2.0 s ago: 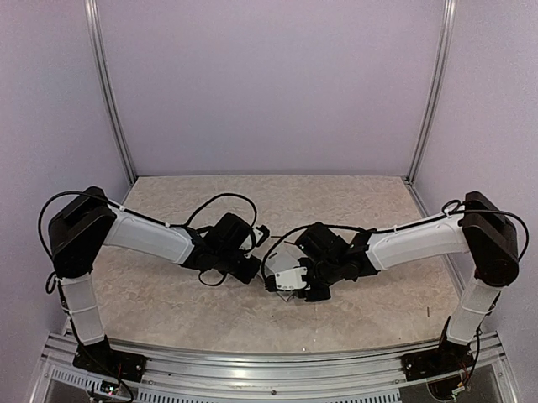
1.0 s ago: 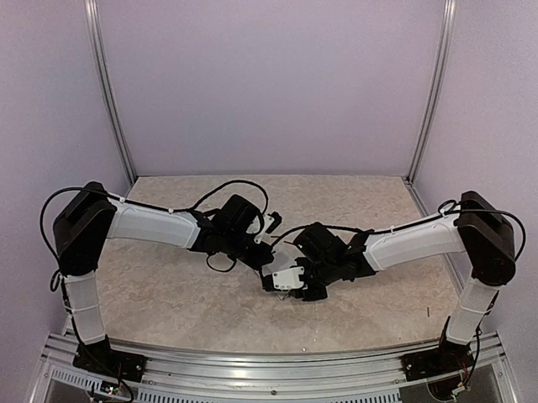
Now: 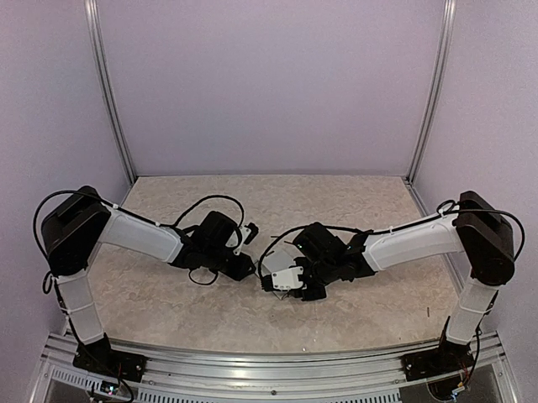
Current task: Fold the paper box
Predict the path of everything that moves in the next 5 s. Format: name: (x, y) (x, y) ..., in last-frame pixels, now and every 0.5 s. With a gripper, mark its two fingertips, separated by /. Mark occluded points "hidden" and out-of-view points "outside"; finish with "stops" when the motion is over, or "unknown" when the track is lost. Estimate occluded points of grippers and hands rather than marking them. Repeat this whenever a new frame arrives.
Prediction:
robot's left gripper: (250, 268)/(255, 270) (252, 266)/(254, 267) (254, 266)/(254, 266) (254, 267)/(255, 267) (252, 269)/(252, 270) (254, 266)/(254, 266) (259, 262)/(259, 263) (260, 261)/(260, 262) (263, 259)/(263, 259) stops

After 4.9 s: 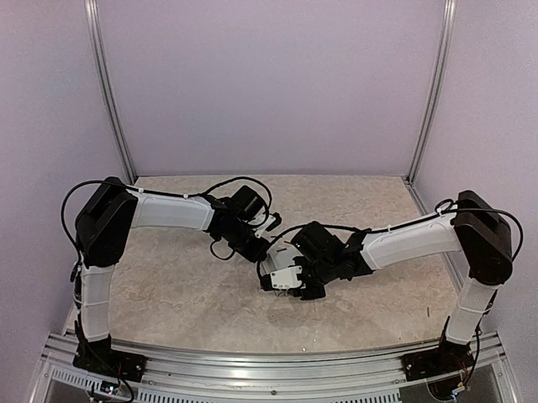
white paper box: (284, 271) (286, 271) (291, 273) (294, 274) (294, 274) (296, 275) (294, 275) (294, 275) (294, 276) (288, 277) (286, 276)
robot's left gripper: (265, 259)/(266, 259) (266, 256)/(270, 258) (250, 256)/(257, 260) (250, 278)/(256, 279) (263, 278)/(269, 279) (272, 278)/(277, 279) (253, 280)/(264, 276) (262, 281)/(272, 273) (272, 277)/(282, 269) (270, 276)/(280, 270) (273, 270)/(285, 267)
robot's right gripper: (290, 294)/(288, 283) (291, 296)/(289, 283) (305, 294)/(303, 277) (323, 267)/(325, 252) (320, 269)/(323, 255) (317, 279)/(319, 267) (320, 280)/(322, 268) (311, 269)/(313, 259) (309, 277)/(311, 268) (304, 280)/(306, 271) (301, 285)/(304, 277)

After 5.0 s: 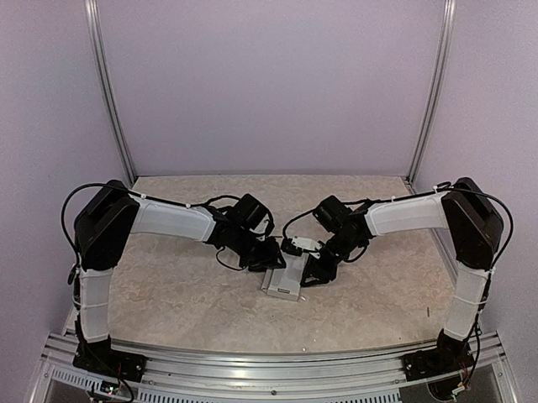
robot's left gripper: (273, 270)/(285, 267) (275, 268)/(287, 267) (274, 268)/(287, 267) (271, 264)/(284, 262) (263, 264)/(278, 263) (253, 256)/(265, 256) (259, 258)/(259, 258) (266, 261)/(267, 261) (248, 258)/(248, 258) (269, 249)/(270, 249) (258, 251)/(262, 253)
robot's right gripper: (301, 286)/(304, 277) (303, 295)/(305, 287) (301, 294)/(302, 289) (294, 289)/(296, 284) (292, 281)/(294, 273) (300, 275)/(301, 267) (304, 278)/(306, 272) (295, 274)/(297, 269) (301, 276)/(303, 270) (291, 269)/(294, 265) (304, 274)/(307, 268)

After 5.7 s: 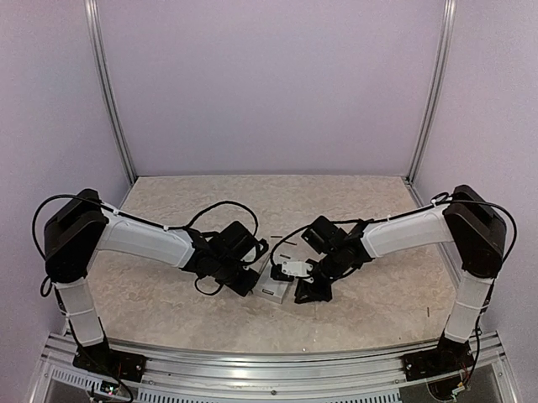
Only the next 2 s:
robot's left gripper: (251, 285)/(251, 285) (256, 284)/(256, 284) (253, 277)/(254, 278) (256, 261)/(258, 261) (274, 260)/(275, 261)
robot's right gripper: (297, 302)/(297, 296) (287, 299)/(288, 294) (298, 293)/(299, 286) (303, 281)/(304, 274) (300, 281)/(302, 275)

